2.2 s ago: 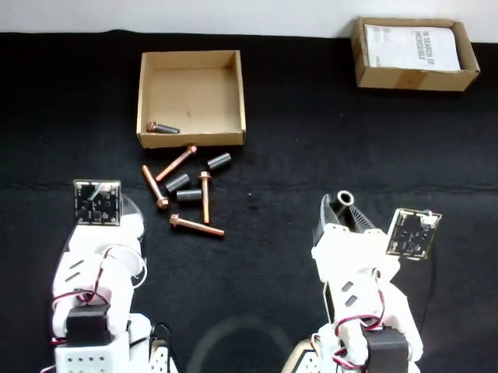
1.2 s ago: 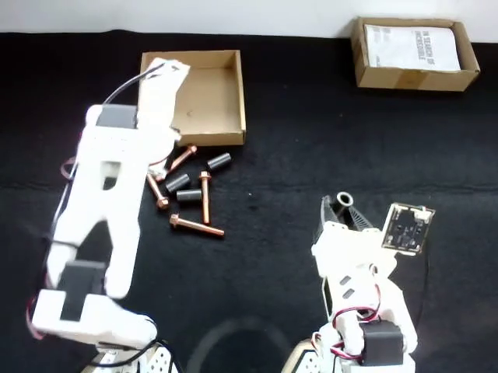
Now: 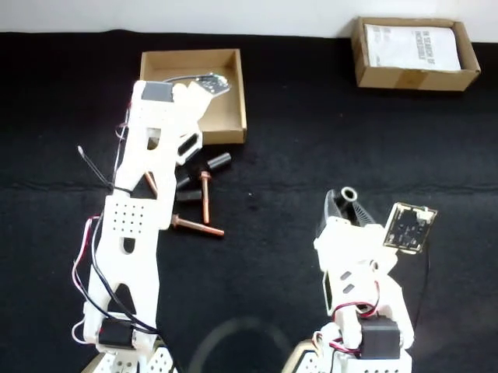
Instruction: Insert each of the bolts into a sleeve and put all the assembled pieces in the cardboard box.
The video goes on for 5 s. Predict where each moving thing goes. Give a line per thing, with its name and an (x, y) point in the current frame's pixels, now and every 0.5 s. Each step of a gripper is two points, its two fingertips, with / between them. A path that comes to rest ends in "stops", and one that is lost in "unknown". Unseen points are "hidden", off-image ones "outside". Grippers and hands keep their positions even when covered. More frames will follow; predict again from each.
copper bolt: hidden hidden hidden (184, 39) (171, 76) (180, 97) (217, 109) (259, 133) (280, 151) (288, 164) (294, 156)
grey metal sleeve: (345, 199) (348, 200) (340, 197) (314, 194) (301, 194) (282, 200) (272, 205) (276, 205) hidden hidden hidden
left gripper: (167, 153)/(188, 173) (170, 158)/(177, 166) (203, 112)/(213, 117) (189, 63)/(202, 65) (165, 83)/(180, 84) (173, 102)/(188, 105) (210, 110)/(224, 114) (253, 132)/(265, 136) (275, 147)/(286, 153) (283, 159)/(294, 165) (290, 151)/(301, 158)
right gripper: (331, 190)/(351, 197) (334, 191)/(353, 199) (325, 188)/(346, 195) (299, 186)/(320, 191) (286, 186)/(308, 190) (267, 193)/(289, 195) (257, 199)/(280, 198) (261, 199)/(284, 199) (263, 200)/(286, 199) (264, 200)/(286, 200) (268, 198)/(290, 199)

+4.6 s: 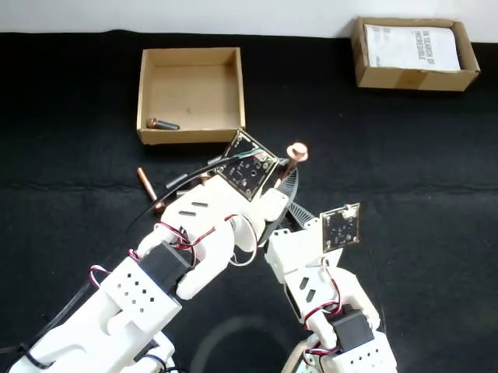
copper bolt: (289, 166) (295, 153) (301, 140) (299, 143) (299, 148) (298, 157) (295, 173) (290, 198) (289, 208) (296, 175) (282, 110)
grey metal sleeve: hidden hidden hidden hidden hidden hidden hidden hidden (289, 211) (296, 180) hidden
left gripper: (285, 161)/(296, 168) (291, 148)/(302, 155) (297, 136)/(308, 143) (295, 139)/(305, 146) (294, 145)/(304, 152) (293, 155)/(303, 161) (289, 172)/(300, 178) (279, 188)/(299, 200) (244, 191)/(276, 208) (167, 187)/(186, 196) (117, 189)/(124, 191)
right gripper: (264, 200)/(286, 200) (269, 198)/(291, 198) (274, 196)/(295, 197) (275, 195)/(295, 196) (275, 195)/(295, 196) (275, 196)/(296, 198) (275, 198)/(296, 199) (274, 196)/(295, 199) (276, 191)/(296, 194) (281, 154)/(302, 157) (266, 92)/(288, 94)

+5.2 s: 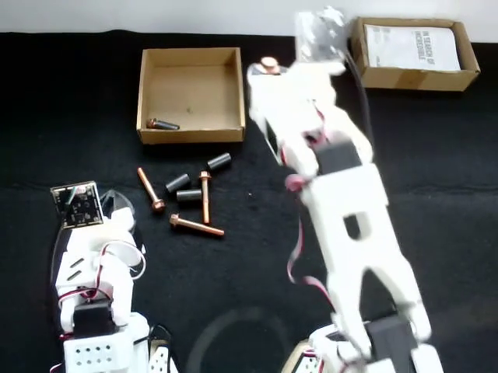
copper bolt: (270, 81) hidden hidden hidden hidden hidden hidden (229, 113) (229, 113) (229, 113) hidden
left gripper: (109, 191)/(115, 192) (75, 222)/(81, 223) (77, 232)/(83, 232) (78, 232)/(84, 232) stops
right gripper: (254, 66)/(276, 68) (221, 96)/(235, 88) (217, 117)/(223, 104) (214, 122)/(211, 72) (212, 133)/(218, 96) (215, 142)/(231, 112) (219, 164)/(221, 133) (220, 172)/(216, 146) (221, 170)/(216, 153) (223, 161)/(220, 147) (237, 123)/(244, 111)

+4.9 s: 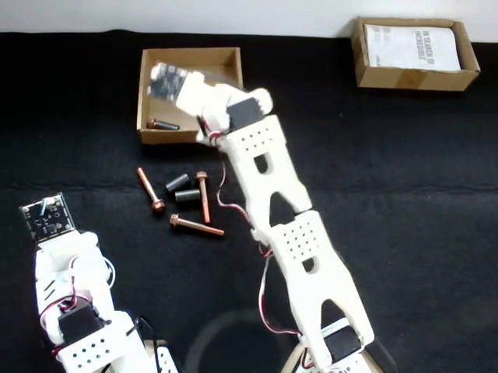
grey metal sleeve: hidden hidden (356, 40) (416, 111) (391, 190) (374, 201) (386, 206) (397, 203) (398, 200) stops
left gripper: (80, 232)/(86, 232) (84, 233)/(90, 233) (87, 234)/(94, 234) (95, 241)/(106, 242) (92, 223)/(111, 224) (108, 198)/(136, 200) (156, 184)/(185, 189) (188, 182)/(219, 188) (186, 187)/(218, 194) (178, 184)/(208, 191) (175, 186)/(205, 192)
right gripper: (227, 132)/(232, 119) (275, 89)/(293, 79) (323, 46)/(354, 39) (399, 95)/(432, 96) (377, 175)/(401, 179) (363, 187)/(385, 191) (376, 192)/(398, 197) (388, 189)/(409, 196) (390, 186)/(410, 194) stops

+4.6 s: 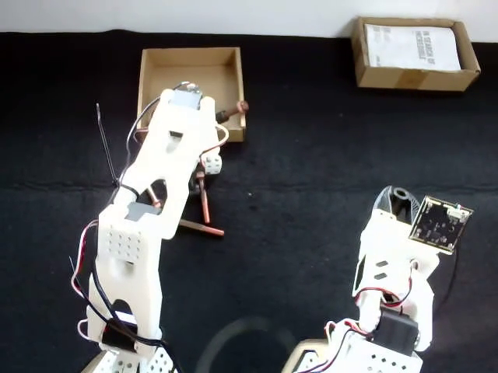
grey metal sleeve: (398, 200) (401, 198) (404, 196) (406, 194) (406, 194) (406, 194) (406, 194) (404, 196) (400, 200) (390, 202) (356, 197)
copper bolt: (204, 197) (210, 197) (215, 196) (221, 195) (231, 197) (235, 198) (235, 198) (236, 196) (238, 193) (239, 191) hidden
copper bolt: (151, 190) (147, 191) (142, 192) (138, 194) stops
grey metal sleeve: (188, 196) (181, 198) (174, 200) (167, 202) (168, 202) (168, 202) (168, 202) hidden hidden hidden (168, 202)
left gripper: (176, 183)/(205, 190) (175, 186)/(205, 192) (174, 189)/(205, 195) (174, 192)/(205, 198) (200, 192)/(226, 199) (211, 191)/(235, 199) (220, 189)/(244, 196) (227, 187)/(247, 193) (232, 186)/(246, 190) (234, 170)/(243, 173) (223, 95)/(233, 98)
right gripper: (390, 186)/(410, 194) (392, 184)/(413, 190) (395, 181)/(416, 187) (398, 178)/(419, 184) (398, 178)/(419, 184) (398, 178)/(419, 184) (398, 178)/(419, 184) (395, 181)/(416, 187) (391, 185)/(412, 191) (381, 188)/(402, 194) (345, 183)/(367, 187)

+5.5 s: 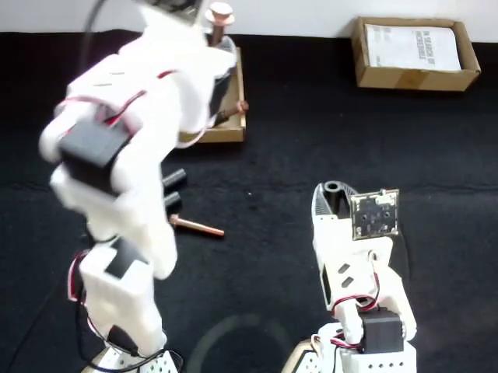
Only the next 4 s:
grey metal sleeve: (332, 196) (330, 196) (318, 198) (303, 198) (292, 205) (288, 211) hidden hidden (293, 206)
copper bolt: (216, 33) (154, 73) (156, 153) (196, 167) (232, 165) (275, 175) (286, 177) (290, 176) (282, 169)
left gripper: (210, 33)/(226, 37) (142, 66)/(170, 73) (149, 150)/(168, 155) (190, 162)/(205, 167) (225, 155)/(244, 164) (268, 162)/(288, 177) (281, 165)/(299, 177) (286, 165)/(302, 175) (278, 160)/(294, 168)
right gripper: (321, 184)/(343, 184) (317, 184)/(340, 185) (305, 187)/(328, 186) (289, 187)/(312, 186) (279, 195)/(301, 194) (275, 202)/(298, 200) (276, 202)/(299, 200) (278, 200)/(300, 198) (280, 196)/(302, 194)

